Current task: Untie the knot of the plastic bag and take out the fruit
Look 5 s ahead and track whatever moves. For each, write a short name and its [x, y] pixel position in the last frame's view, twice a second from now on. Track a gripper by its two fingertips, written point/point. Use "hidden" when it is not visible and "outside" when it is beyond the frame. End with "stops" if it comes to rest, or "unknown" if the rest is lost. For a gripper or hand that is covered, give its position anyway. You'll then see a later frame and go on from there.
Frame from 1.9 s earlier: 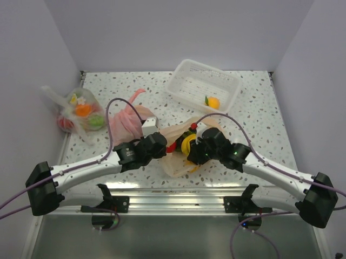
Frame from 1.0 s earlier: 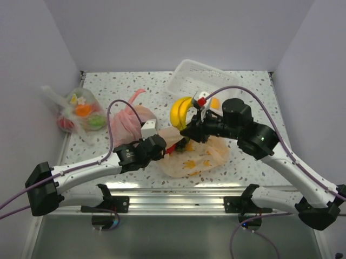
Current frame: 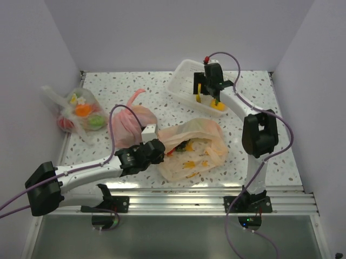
red apple: [170, 149] [170, 149] [170, 149] [170, 149] [171, 148] [175, 148] [180, 148] [204, 109] [202, 93] stops
yellow-orange peach: [217, 105] [211, 101] [211, 101] [211, 101] [211, 101] [211, 101] [211, 101] hidden [211, 101] [214, 103] hidden
robot's right gripper: [196, 90]/[211, 90] [194, 96]/[211, 93] [185, 150]/[199, 145] [173, 154]/[186, 149] [160, 148]/[173, 143] [159, 150]/[171, 144] [173, 153]/[184, 145] [191, 107]/[208, 102] [197, 89]/[212, 89] [191, 91]/[208, 90] [181, 125]/[197, 119]

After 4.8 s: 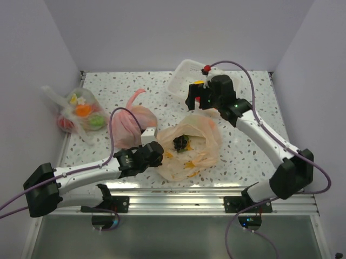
dark grape bunch: [181, 143] [181, 143] [180, 143] [179, 143] [182, 143] [186, 140] [190, 93] [190, 84] [188, 88] [186, 91] [186, 91]
robot's right gripper: [186, 102]/[204, 99] [178, 151]/[193, 145] [175, 147]/[191, 144] [176, 144]/[180, 144] [181, 146]/[183, 145] [189, 142]/[191, 141] [193, 93]/[195, 92] [185, 68]/[187, 67] [178, 86]/[194, 83] [188, 106]/[206, 99] [199, 138]/[216, 130]

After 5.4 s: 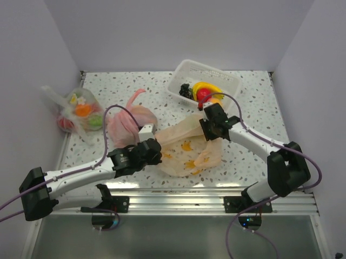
pale orange plastic bag: [190, 147] [187, 152] [189, 153] [190, 154] [190, 154] [190, 154] [189, 152] stops
round orange: hidden [190, 145] [181, 149] [178, 149] [179, 150] [180, 150] [181, 149] [182, 146] [188, 134] [203, 111] [217, 90]
green apple: hidden [176, 151] [168, 157] stops
robot's right gripper: [206, 137]/[211, 135] [190, 133]/[191, 133] [201, 148]/[213, 143] [197, 131]/[214, 123] [178, 157]/[193, 151] [176, 148]/[192, 146] [172, 148]/[187, 147] [175, 148]/[187, 146] [181, 144]/[194, 137] [200, 110]/[216, 107] [214, 83]/[228, 86]

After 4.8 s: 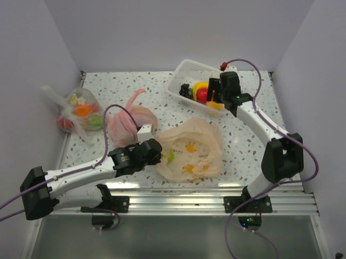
round orange: [215, 94] [220, 83] hidden [223, 89] [223, 89] [223, 89] [223, 89] [223, 89] [223, 89] [223, 89] hidden
green apple: [167, 156] [167, 156] [167, 156] [167, 156] [172, 153] [177, 149] [182, 146] [183, 146] [181, 146] [187, 121] [191, 87]
robot's right gripper: [209, 95]/[224, 96] [214, 75]/[231, 79] [204, 95]/[222, 95] [182, 144]/[193, 136] [173, 160]/[184, 154] [173, 156]/[186, 151] [174, 146]/[188, 144] [172, 144]/[182, 142] [176, 150]/[187, 145] [184, 130]/[197, 122] [186, 86]/[200, 85]

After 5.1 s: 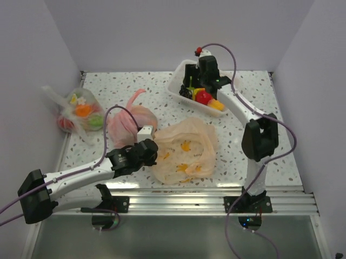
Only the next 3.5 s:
pale orange plastic bag: [185, 151] [187, 150] [189, 149] [208, 149] [209, 156] stops
green apple: [191, 83] [192, 79] [195, 79] stops
robot's left gripper: [154, 156]/[154, 156] [157, 156]/[157, 156] [161, 153]/[161, 153] [181, 149]/[182, 149] [165, 154]/[181, 159] [135, 141]/[154, 142] [101, 146]/[118, 143] [99, 148]/[114, 144]
robot's right gripper: [185, 82]/[198, 81] [182, 78]/[199, 78] [203, 86]/[223, 84] [225, 111]/[246, 108] [231, 126]/[252, 123] [260, 132]/[285, 134] [265, 144]/[290, 146] [263, 143]/[287, 146]

